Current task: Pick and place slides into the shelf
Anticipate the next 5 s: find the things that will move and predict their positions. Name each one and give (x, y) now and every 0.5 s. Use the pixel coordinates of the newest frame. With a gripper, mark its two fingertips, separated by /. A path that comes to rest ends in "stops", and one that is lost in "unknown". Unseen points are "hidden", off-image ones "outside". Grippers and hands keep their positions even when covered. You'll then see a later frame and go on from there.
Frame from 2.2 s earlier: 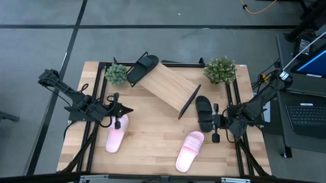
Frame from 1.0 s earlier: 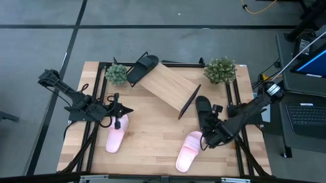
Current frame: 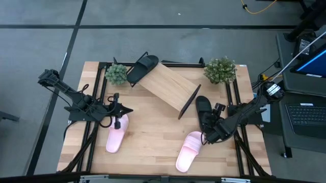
black slide sandal: (205, 114) (205, 114) (205, 114) (204, 113) (204, 113) (204, 113) (205, 115) (203, 118) (202, 121) (200, 120) (197, 111)
robot's right gripper: (208, 116)/(210, 111) (206, 113)/(207, 109) (205, 112)/(206, 108) (205, 111)/(207, 106) (206, 110)/(206, 109) (205, 111)/(205, 111) (209, 110)/(209, 110) (207, 113)/(207, 112) (206, 114)/(206, 114) (204, 113)/(204, 112) (201, 104)/(201, 104)

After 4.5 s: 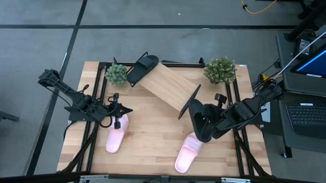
black slide sandal: (200, 120) (197, 111) (189, 98) (176, 86) (171, 80) (168, 78) (164, 78) (162, 77) (160, 77) (161, 76) (163, 77)
robot's right gripper: (204, 113)/(204, 112) (201, 104)/(201, 104) (194, 91)/(194, 91) (180, 80)/(180, 79) (175, 74)/(175, 74) (172, 74)/(173, 74) (167, 74)/(167, 74) (165, 72)/(165, 71) (164, 71)/(164, 71) (166, 71)/(167, 71) (167, 71)/(167, 71)

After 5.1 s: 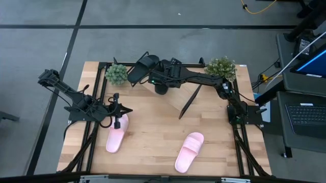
robot's left gripper: (133, 111)/(133, 111) (133, 111)/(133, 111) (133, 111)/(133, 111) (133, 111)/(133, 111) (133, 111)/(133, 111) (133, 111)/(133, 111) (137, 103)/(137, 103) (143, 100)/(143, 100) (154, 83)/(154, 83) (161, 77)/(161, 77) (159, 73)/(160, 77)
robot's right gripper: (167, 72)/(167, 71) (166, 73)/(167, 71) (163, 74)/(166, 69) (162, 77)/(165, 70) (162, 77)/(166, 70) (176, 81)/(176, 80) (181, 93)/(181, 93) (188, 100)/(188, 100) (186, 107)/(186, 107) (189, 109)/(189, 108) (189, 109)/(189, 108)

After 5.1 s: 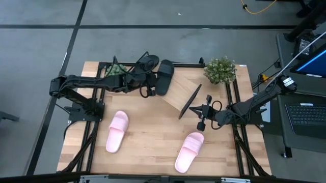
black slide sandal: (165, 77) (165, 77) (164, 77) (164, 77) (163, 76) (162, 77) (160, 79) (157, 79) (155, 78) stops
robot's left gripper: (159, 73)/(160, 77) (159, 71)/(160, 75) (158, 69)/(159, 73) (159, 69)/(159, 72) (158, 69)/(158, 69) (159, 70)/(159, 70) (157, 73)/(157, 73) (155, 71)/(155, 71) (154, 71)/(154, 71) (153, 70)/(153, 70) (151, 70)/(151, 70)

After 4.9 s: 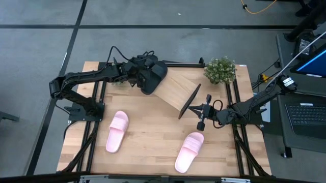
robot's left gripper: (151, 70)/(151, 70) (150, 67)/(150, 70) (150, 66)/(151, 69) (150, 66)/(150, 69) (150, 68)/(150, 72) (149, 70)/(149, 74) (140, 68)/(141, 73) (132, 76)/(134, 80) (138, 93)/(138, 97) (141, 110)/(141, 115) (138, 116)/(138, 120)
robot's right gripper: (189, 108)/(189, 107) (189, 108)/(189, 108) (189, 108)/(189, 108) (189, 108)/(189, 108) (189, 108)/(189, 108) (189, 108)/(189, 108) (188, 109)/(189, 108) (188, 109)/(188, 108) (188, 111)/(188, 111) (191, 126)/(191, 125) (195, 144)/(195, 144)

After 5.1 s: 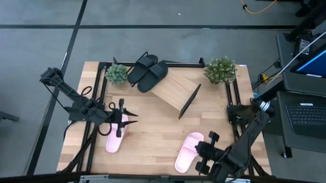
pink slide sandal: (189, 152) (189, 152) (189, 152) (189, 152) (189, 152) (189, 151) (191, 149) (192, 148) (191, 148) (185, 145) (177, 138)
robot's right gripper: (196, 147)/(196, 147) (193, 153)/(193, 153) (194, 154)/(195, 154) (190, 156)/(192, 152) (190, 154)/(192, 150) (192, 149)/(194, 146) (194, 147)/(196, 144) (196, 145)/(196, 145) (196, 143)/(196, 143) (191, 141)/(191, 141) (182, 134)/(182, 134)

